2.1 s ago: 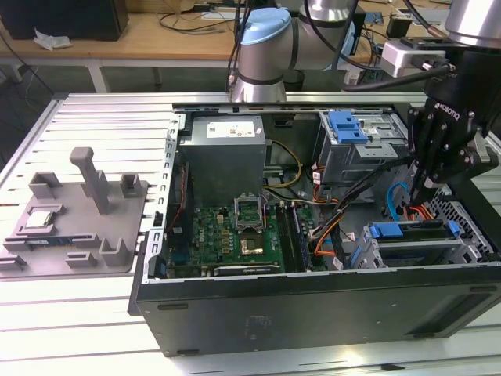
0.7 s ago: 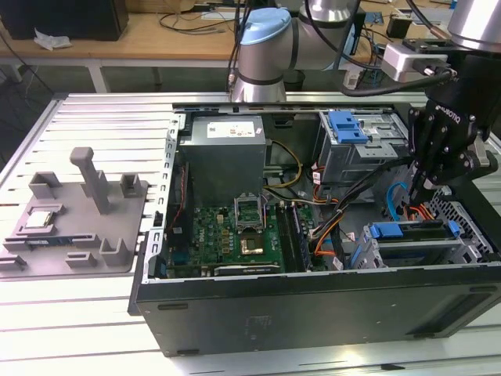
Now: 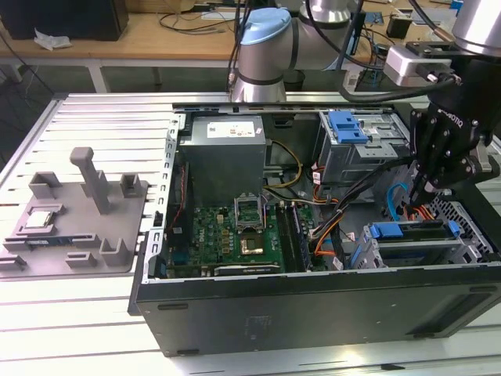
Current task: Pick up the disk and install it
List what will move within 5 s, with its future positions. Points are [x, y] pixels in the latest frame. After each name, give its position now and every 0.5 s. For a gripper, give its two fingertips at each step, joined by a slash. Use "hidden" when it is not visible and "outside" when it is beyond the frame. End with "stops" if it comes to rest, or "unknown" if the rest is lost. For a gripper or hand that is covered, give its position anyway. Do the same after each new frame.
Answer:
gripper: [418, 199]/[420, 202] [419, 201]/[421, 204] [422, 202]/[424, 206] [424, 206]/[426, 209] stops

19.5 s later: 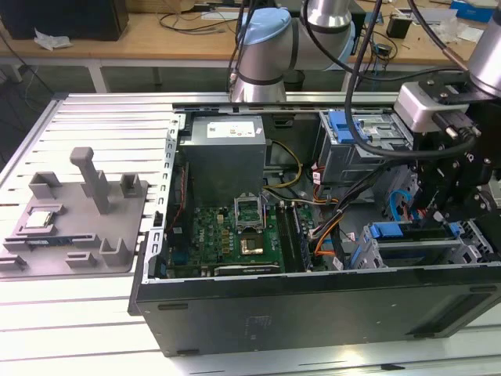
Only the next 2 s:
gripper: [417, 208]/[427, 224] [416, 193]/[427, 209] [412, 195]/[413, 197] [406, 193]/[406, 193] [405, 193]/[405, 193]

